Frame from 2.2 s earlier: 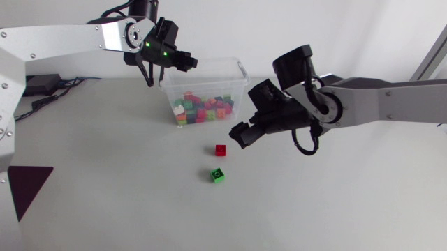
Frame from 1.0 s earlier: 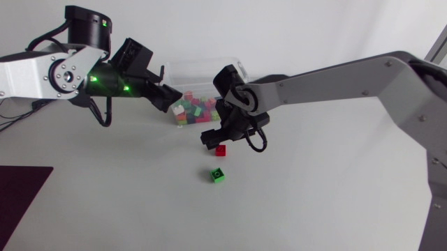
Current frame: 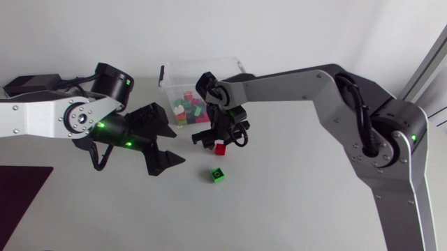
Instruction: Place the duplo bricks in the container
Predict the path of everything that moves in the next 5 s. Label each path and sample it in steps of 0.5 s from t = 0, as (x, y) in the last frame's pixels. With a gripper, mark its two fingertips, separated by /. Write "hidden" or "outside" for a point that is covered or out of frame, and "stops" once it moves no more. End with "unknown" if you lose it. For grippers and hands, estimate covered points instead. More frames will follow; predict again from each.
red duplo brick: (220, 149) (220, 151) (223, 153) (223, 153) (226, 153) (235, 152) (254, 142) (274, 130) (282, 120) (269, 104) (241, 85)
green duplo brick: (217, 175) (217, 175) (217, 175) (217, 175) (217, 175) (217, 175) (217, 175) (218, 175) hidden (207, 160) (192, 125)
robot's left gripper: (176, 139)/(185, 166) (185, 154)/(191, 180) (185, 154)/(191, 180) (185, 154)/(190, 181) (185, 154)/(190, 181) (193, 164)/(197, 191) (205, 165)/(211, 189) (212, 168)/(217, 186) (217, 174)/(219, 182) (207, 158)/(210, 166) (188, 127)/(193, 134)
robot's right gripper: (211, 151)/(226, 147) (214, 153)/(226, 149) (218, 158)/(239, 152) (216, 153)/(237, 146) (218, 159)/(231, 153) (225, 161)/(233, 158) (249, 143)/(258, 141) (269, 132)/(278, 131) (277, 126)/(287, 124) (266, 103)/(275, 102) (233, 87)/(242, 86)

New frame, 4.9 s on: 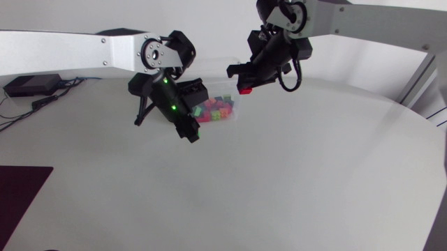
red duplo brick: (244, 89) (226, 71) (223, 69) (222, 73) (231, 61) (231, 67) (229, 97) (228, 114) stops
green duplo brick: (193, 132) (186, 100) (186, 95) (186, 94) (192, 95) (192, 91) (188, 85) (188, 73) (192, 63) (190, 85) (190, 107)
robot's left gripper: (191, 133)/(195, 140) (185, 103)/(190, 109) (183, 97)/(189, 103) (183, 97)/(188, 103) (188, 97)/(194, 104) (189, 88)/(195, 95) (188, 89)/(194, 96) (186, 73)/(193, 78) (189, 63)/(196, 66) (182, 66)/(199, 73) (168, 51)/(193, 59)
robot's right gripper: (238, 91)/(247, 90) (221, 73)/(229, 73) (218, 70)/(227, 70) (219, 69)/(227, 69) (227, 60)/(236, 61) (223, 58)/(234, 58) (215, 60)/(240, 61) (211, 69)/(238, 68) (219, 78)/(247, 76) (221, 88)/(252, 84) (233, 88)/(265, 83)

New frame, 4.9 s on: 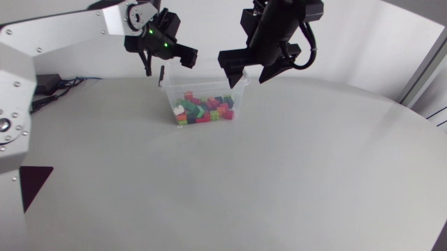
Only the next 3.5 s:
robot's left gripper: (173, 58)/(196, 66) (144, 49)/(173, 59) (108, 49)/(144, 60) (85, 64)/(125, 76) (57, 81)/(102, 94) (30, 100)/(80, 111) (25, 121)/(75, 130) (48, 145)/(90, 149)
robot's right gripper: (230, 90)/(262, 85) (250, 93)/(284, 86) (281, 88)/(318, 82) (321, 94)/(362, 88) (353, 114)/(398, 107) (370, 129)/(418, 122) (372, 141)/(420, 135) (356, 152)/(399, 149)

